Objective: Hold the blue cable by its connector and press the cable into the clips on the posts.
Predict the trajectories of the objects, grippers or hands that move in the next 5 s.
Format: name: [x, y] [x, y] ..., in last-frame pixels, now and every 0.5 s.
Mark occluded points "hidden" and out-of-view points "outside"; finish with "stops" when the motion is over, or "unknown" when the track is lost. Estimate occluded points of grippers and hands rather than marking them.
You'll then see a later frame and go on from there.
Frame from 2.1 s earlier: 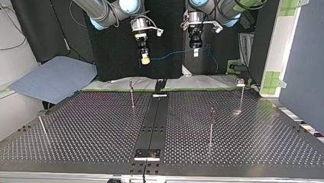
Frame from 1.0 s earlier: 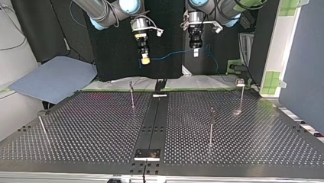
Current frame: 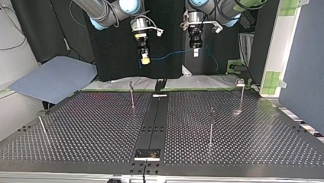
blue cable with connector: [189, 51] [189, 51] [189, 51] [192, 50] [194, 49] [194, 50] [196, 53] [197, 57] [197, 61] [198, 65] [199, 69]
robot's left gripper: [196, 56] [196, 56] [196, 56] [202, 55] [203, 53] [206, 54] [208, 58] [211, 66] [212, 72] [212, 79] [220, 80]
robot's right gripper: [146, 60] [146, 60] [146, 60] [148, 58] [147, 54] [148, 62] [151, 69] [153, 74] [155, 80] [155, 83] [157, 86]

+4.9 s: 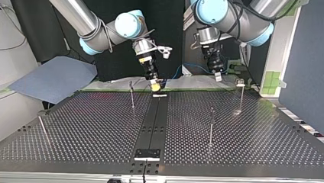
blue cable with connector: [199, 67] [199, 76] [201, 79] [205, 91] [206, 97] [208, 101] [210, 107] stops
robot's left gripper: [219, 80] [220, 81] [221, 87] [225, 99] [223, 104] [225, 107] [232, 113] [232, 114] [231, 115] [232, 117] [235, 123]
robot's right gripper: [156, 85] [158, 91] [162, 94] [162, 101] [159, 107] [163, 109] [162, 114] [165, 112] [162, 113] [161, 113] [159, 115]

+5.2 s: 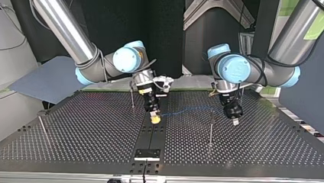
robot's left gripper: [236, 124] [233, 131] [238, 134] [234, 131] [233, 126] [230, 120] [227, 107] [223, 105] [216, 103] stops
robot's right gripper: [157, 117] [150, 122] [148, 123] [148, 122] [148, 122] [149, 122] [148, 122] [150, 121] stops

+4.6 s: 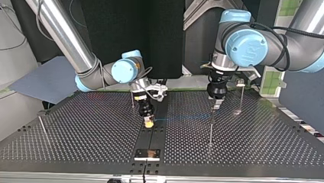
robot's left gripper: [215, 103] [214, 105] [205, 109] [202, 113] [199, 112] [196, 120] [195, 119] [194, 121] [197, 124] stops

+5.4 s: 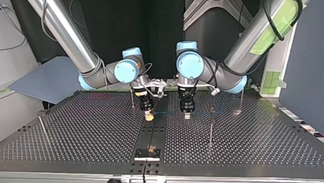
blue cable with connector: [209, 111] [205, 108] [200, 104] [196, 100] [194, 98] [192, 95] [191, 91] [190, 89] [189, 90] [187, 92] [185, 93]
robot's left gripper: [188, 118] [183, 108] [175, 97] [166, 93] [160, 87] [156, 82] [152, 76] [150, 74] [146, 77] [142, 80] [141, 82]
robot's right gripper: [151, 114] [143, 102] [133, 95] [126, 85] [120, 82] [118, 79] [121, 77] [119, 77] [118, 77] [113, 76] [105, 80]

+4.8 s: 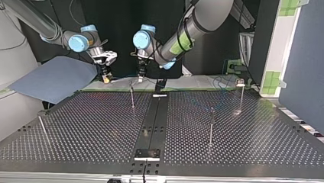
blue cable with connector: [186, 93] [184, 95] [183, 96] [183, 97] [183, 99] [182, 102] [181, 104] [181, 107] [180, 110] [180, 111] [180, 112]
robot's left gripper: [140, 81] [139, 83] [139, 84] [141, 86] [140, 92] [141, 93] [141, 96] [143, 100] [144, 102] [147, 103] [148, 102]
robot's right gripper: [109, 78] [103, 81] [102, 82] [102, 83] [102, 84] [101, 84] [98, 87] [97, 91] [91, 95] stops

